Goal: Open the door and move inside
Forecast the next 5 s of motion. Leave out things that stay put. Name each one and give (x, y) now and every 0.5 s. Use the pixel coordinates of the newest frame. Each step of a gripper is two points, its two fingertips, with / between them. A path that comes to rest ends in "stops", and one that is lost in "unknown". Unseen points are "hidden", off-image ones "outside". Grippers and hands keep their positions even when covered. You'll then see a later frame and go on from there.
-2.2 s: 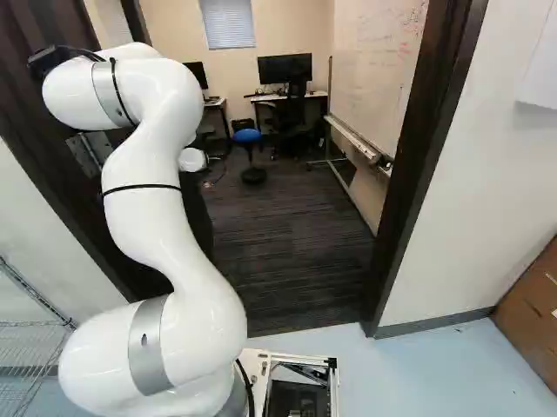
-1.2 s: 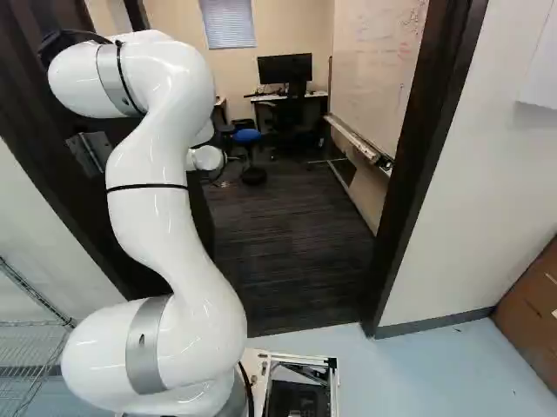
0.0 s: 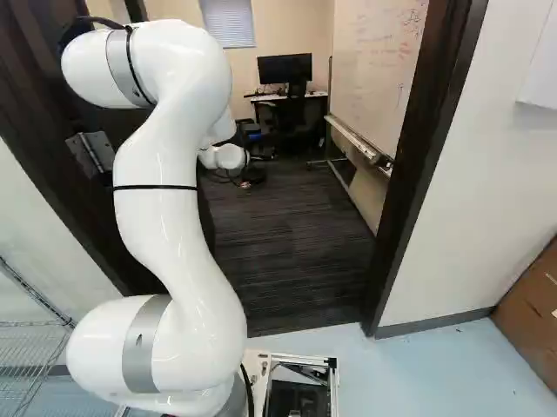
black robot gripper: (217, 134)/(265, 150) (225, 134)/(273, 150) (230, 134)/(278, 151) (229, 134)/(278, 152) (227, 136)/(278, 155) (224, 141)/(279, 162) (221, 149)/(279, 170) (216, 157)/(278, 181) (209, 165)/(277, 190) (204, 169)/(277, 195) (204, 169)/(277, 195)

